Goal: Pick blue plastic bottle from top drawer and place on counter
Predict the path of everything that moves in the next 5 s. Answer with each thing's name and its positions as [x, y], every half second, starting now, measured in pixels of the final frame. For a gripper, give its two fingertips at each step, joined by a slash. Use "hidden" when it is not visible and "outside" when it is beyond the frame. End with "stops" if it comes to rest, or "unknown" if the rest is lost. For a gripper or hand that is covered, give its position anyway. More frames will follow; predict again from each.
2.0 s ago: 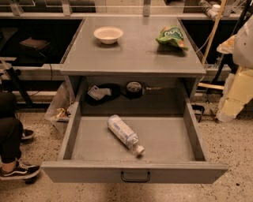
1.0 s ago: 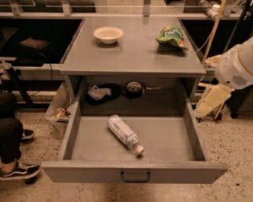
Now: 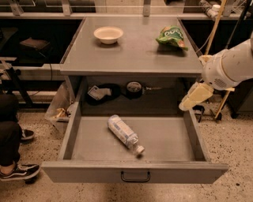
robot gripper with yellow fingers: [182, 108]/[200, 59] [150, 115]/[162, 80] [135, 117]/[145, 88] [130, 120]/[141, 91] [128, 132]/[138, 102] [125, 133]/[135, 105] [123, 136]/[132, 110] [120, 140]/[128, 116] [118, 144]/[125, 122] [118, 142]/[122, 124] [117, 141]/[119, 126]

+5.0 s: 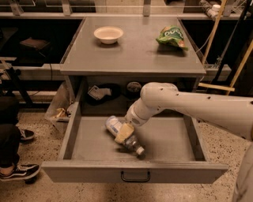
clear plastic bottle with blue label: [124, 135] [125, 129] [125, 123] [134, 111] [159, 86] [177, 68] [186, 48] [190, 40] [172, 43] [159, 39] [159, 35]
grey drawer with black handle: [134, 134] [134, 131] [134, 129] stops
black item with white tag: [102, 94] [103, 92] [103, 90] stops
round black tape roll: [134, 90] [134, 88] [134, 86] stops
robot gripper with yellow fingers: [117, 141]/[119, 126] [119, 136]/[120, 122] [121, 130]/[122, 117] [130, 118]/[132, 106] [154, 93]/[158, 80] [172, 75]/[177, 61] [180, 56]/[185, 43] [184, 48]/[187, 36] [168, 50]/[169, 39] [157, 46]/[160, 36] [158, 42]/[161, 32]

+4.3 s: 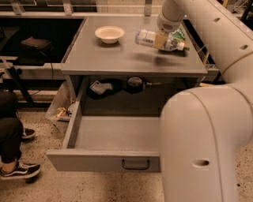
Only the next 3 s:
clear plastic bottle with blue label: [159, 41] [159, 36] [157, 38] [154, 42] [151, 47] stops
robot gripper with yellow fingers: [157, 47]/[159, 37] [158, 43]/[160, 33] [157, 45]/[161, 33] [156, 48]/[161, 34] [155, 52]/[161, 35] [167, 41]/[172, 24] [195, 15]/[201, 2]

